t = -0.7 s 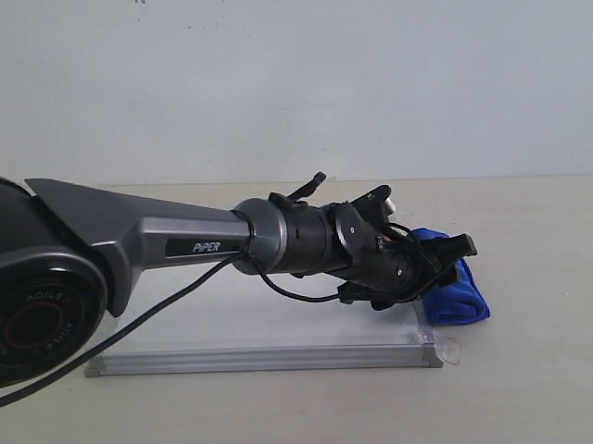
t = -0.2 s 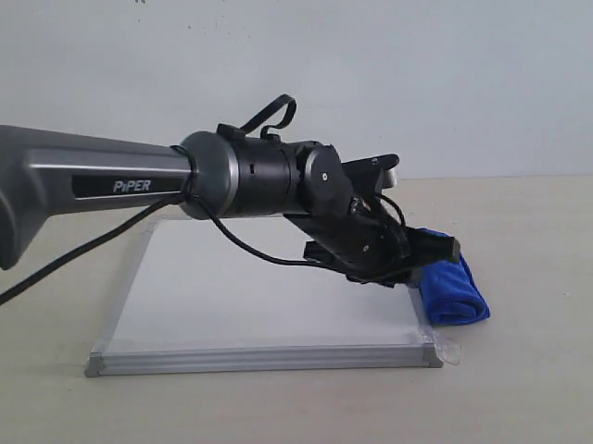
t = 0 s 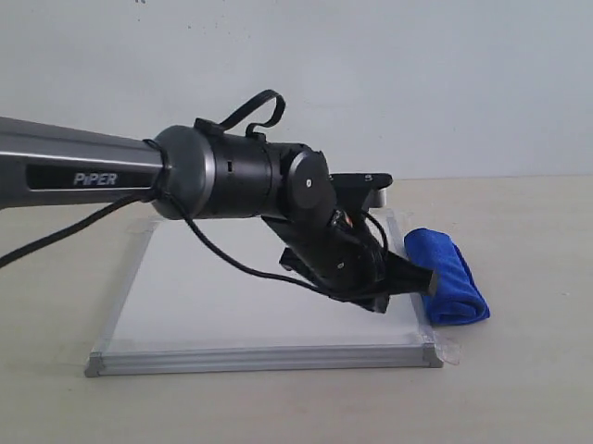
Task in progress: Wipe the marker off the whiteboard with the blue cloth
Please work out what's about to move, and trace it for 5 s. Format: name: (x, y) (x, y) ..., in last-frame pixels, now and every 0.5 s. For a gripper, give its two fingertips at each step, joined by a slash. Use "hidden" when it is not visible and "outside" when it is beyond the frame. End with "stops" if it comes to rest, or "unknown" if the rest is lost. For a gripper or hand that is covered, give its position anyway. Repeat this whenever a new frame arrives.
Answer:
robot's left gripper: (388, 306)/(394, 307) (346, 337)/(349, 338) outside (169, 362)/(172, 367) outside outside outside stops

